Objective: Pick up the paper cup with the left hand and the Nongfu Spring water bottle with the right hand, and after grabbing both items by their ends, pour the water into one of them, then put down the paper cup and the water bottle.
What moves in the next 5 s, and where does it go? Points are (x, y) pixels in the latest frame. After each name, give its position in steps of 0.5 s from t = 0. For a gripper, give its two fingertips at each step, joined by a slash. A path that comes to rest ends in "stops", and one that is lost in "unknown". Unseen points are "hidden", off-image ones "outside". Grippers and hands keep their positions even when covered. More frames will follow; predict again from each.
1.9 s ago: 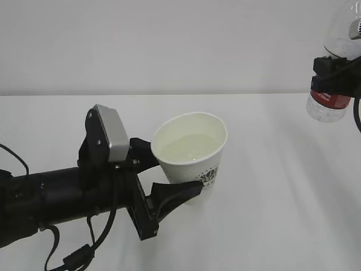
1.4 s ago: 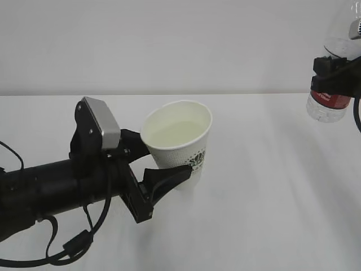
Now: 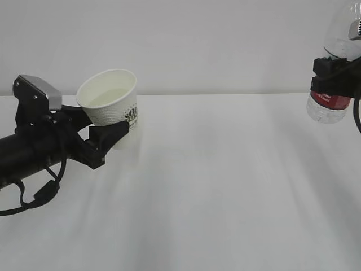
white paper cup: (111, 106) (85, 99) (56, 91) (46, 94) (35, 98) (30, 107) (37, 112) (42, 116) stops
robot's left gripper: (106, 113)/(126, 125) (81, 106)/(102, 115) (53, 99)/(75, 104) (28, 95)/(52, 97) (22, 98)/(47, 100) (26, 117)/(49, 117) (33, 120)/(55, 120) (38, 124)/(60, 124) (39, 123)/(60, 123) (32, 124)/(63, 123) (26, 128)/(58, 127)

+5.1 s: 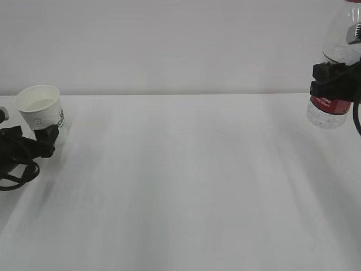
clear water bottle with red label: (339, 66) (338, 66) (337, 68) (331, 74) (322, 85) (319, 93) (315, 102) (312, 105) (310, 106) stops
robot's left gripper: (25, 130)/(56, 129) (11, 129)/(44, 129) outside/(32, 125) stops
robot's right gripper: (317, 73)/(337, 70) (317, 74)/(337, 70) (317, 75)/(337, 71) (308, 88)/(327, 84) (300, 94)/(319, 91) (298, 103)/(316, 100) (297, 113)/(315, 110) (296, 113)/(313, 111) (286, 114)/(312, 110) (287, 114)/(312, 111) (289, 108)/(318, 104)

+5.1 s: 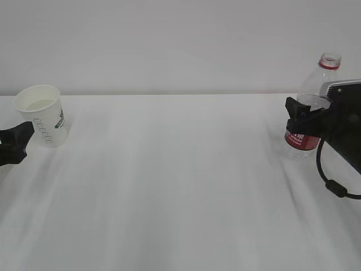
robot's left gripper: outside/(30, 125) outside/(30, 125) outside/(30, 125) (1, 125)/(32, 125) outside/(22, 101) outside/(0, 76) outside outside outside stops
robot's right gripper: (290, 105)/(319, 101) (299, 78)/(330, 74) (312, 55)/(346, 49) (332, 54)/outside (344, 72)/outside (357, 78)/outside outside outside outside outside outside

